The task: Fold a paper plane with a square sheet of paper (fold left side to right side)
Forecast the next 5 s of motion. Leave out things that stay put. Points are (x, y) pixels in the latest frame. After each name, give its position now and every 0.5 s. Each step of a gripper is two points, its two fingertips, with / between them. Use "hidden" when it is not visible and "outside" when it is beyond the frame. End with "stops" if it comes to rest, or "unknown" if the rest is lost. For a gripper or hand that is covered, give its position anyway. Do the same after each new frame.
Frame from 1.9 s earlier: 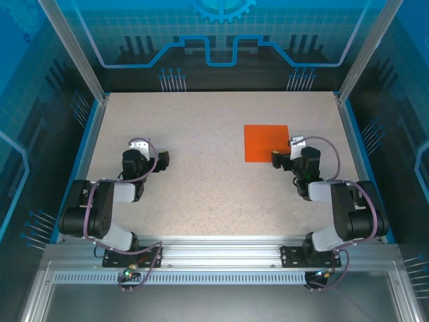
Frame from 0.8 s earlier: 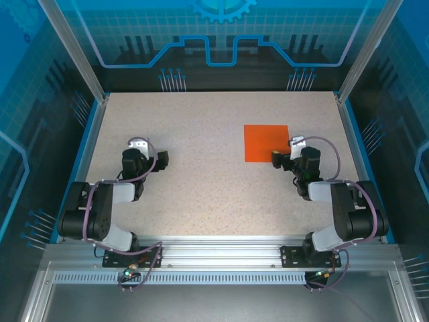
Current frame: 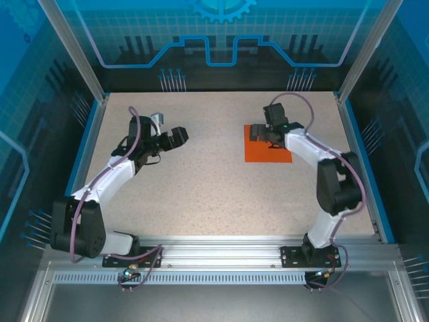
orange square paper sheet: (267, 144) (267, 144) (265, 148) (259, 154) (251, 162) (243, 169) (239, 172) stops
robot's left gripper: (167, 140)/(185, 134) (172, 144)/(189, 137) (171, 145)/(189, 138) (171, 144)/(189, 137) (171, 145)/(188, 137) (173, 146)/(189, 137) (205, 161)/(217, 154) (217, 173)/(229, 168) (217, 179)/(228, 174) stops
robot's right gripper: (256, 133)/(278, 135) (255, 141)/(276, 143) (254, 145)/(275, 149) (237, 161)/(259, 166) (225, 170)/(247, 175) (224, 159)/(247, 163) (245, 162)/(268, 165) (244, 166)/(265, 169) (241, 159)/(263, 162) (242, 161)/(263, 163) (238, 167)/(257, 169)

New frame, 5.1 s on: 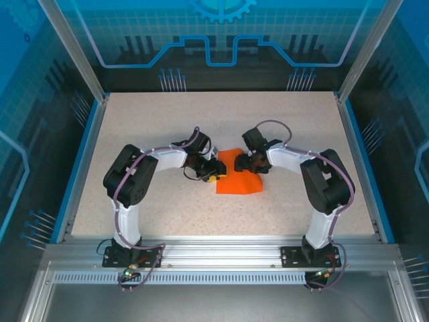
orange square paper sheet: (239, 172) (238, 168) (242, 152) (237, 134) (230, 134) (229, 142) (227, 168) (225, 175) (227, 176) stops
robot's left gripper: (219, 179)/(225, 176) (209, 169)/(220, 164) (196, 150)/(205, 142) (203, 129)/(207, 127) (212, 128)/(213, 129) (212, 137)/(212, 137) (211, 163)/(212, 162) (205, 168)/(207, 168) (204, 170)/(207, 169) (215, 167)/(222, 163) (223, 168)/(225, 167)
robot's right gripper: (239, 168)/(256, 169) (241, 165)/(248, 166) (242, 146)/(247, 146) (237, 129)/(239, 127) (233, 129)/(235, 127) (239, 136)/(249, 133) (241, 155)/(255, 155) (236, 170)/(239, 170) stops

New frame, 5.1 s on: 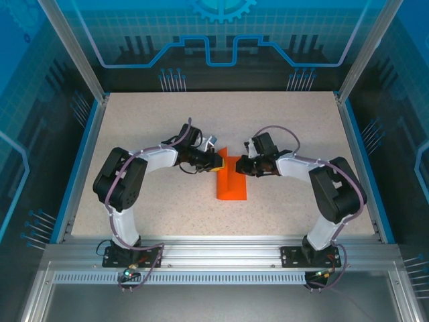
robot's left gripper: (223, 167)/(224, 167) (223, 166)/(224, 166) (224, 167)/(224, 167) (219, 168)/(224, 166) (217, 171)/(226, 168) (220, 176)/(228, 173) stops
robot's right gripper: (236, 169)/(238, 170) (229, 160)/(235, 162) (226, 165)/(230, 167) (230, 168)/(230, 168) (239, 172)/(239, 172) (242, 173)/(242, 173) (242, 174)/(245, 174) (246, 166)/(256, 167) (253, 163)/(266, 166) stops

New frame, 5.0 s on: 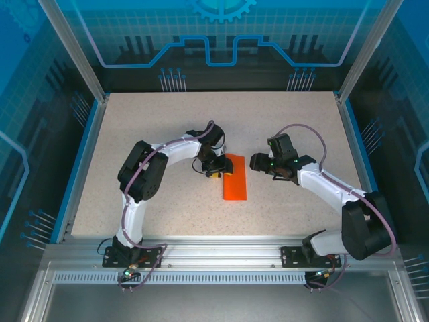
robot's left gripper: (220, 177)/(230, 175) (220, 177)/(231, 175) (220, 178)/(231, 176) (220, 177)/(231, 176) (220, 177)/(231, 176) (220, 178)/(231, 176) (219, 174)/(231, 173) (231, 173)/(235, 173) (227, 178)/(231, 177) (224, 179)/(227, 178) (216, 176)/(220, 175)
robot's right gripper: (254, 163)/(269, 166) (254, 163)/(269, 166) (253, 164)/(267, 167) (246, 175)/(252, 176) (242, 176)/(244, 177) stops

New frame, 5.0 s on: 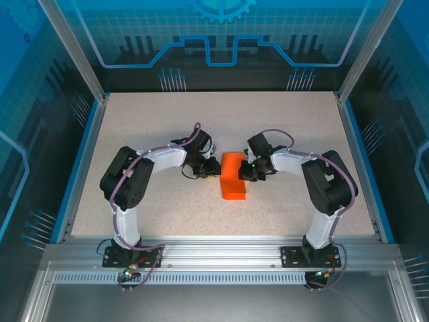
robot's left gripper: (216, 176)/(220, 175) (228, 177)/(231, 176) (227, 182)/(230, 181) (227, 182)/(230, 181) (227, 182)/(230, 181) (223, 190)/(226, 189) (221, 199)/(225, 198) (220, 200)/(223, 200) (225, 179)/(229, 178) stops
robot's right gripper: (241, 179)/(242, 179) (241, 179)/(242, 179) (240, 178)/(242, 178) (233, 168)/(234, 168) (231, 168)/(232, 169) (231, 169)/(232, 169) (231, 169)/(232, 169) (231, 169)/(232, 169) (231, 169)/(232, 169) (230, 168)/(231, 168) (236, 164)/(237, 164)

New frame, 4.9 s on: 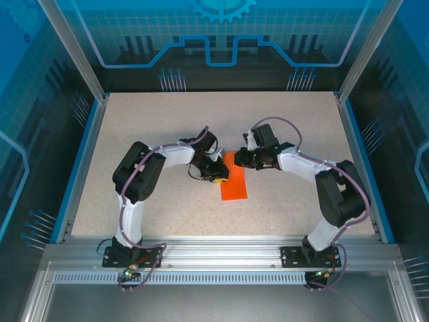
robot's left gripper: (225, 181)/(228, 180) (225, 181)/(228, 180) (226, 177)/(230, 176) (227, 176)/(230, 175) (226, 174)/(229, 173) (222, 167)/(225, 166) (223, 162)/(225, 161) (222, 155)/(225, 154) (220, 152)/(223, 151) (211, 144)/(216, 142) (222, 167)/(226, 165)
robot's right gripper: (235, 161)/(237, 162) (236, 189)/(237, 189) (237, 192)/(237, 192) (237, 192)/(237, 192) (237, 192)/(237, 192) (237, 192)/(237, 192) (237, 192)/(237, 192) (237, 192)/(238, 192) (236, 191)/(237, 192) (232, 186)/(234, 186) (241, 177)/(248, 179)

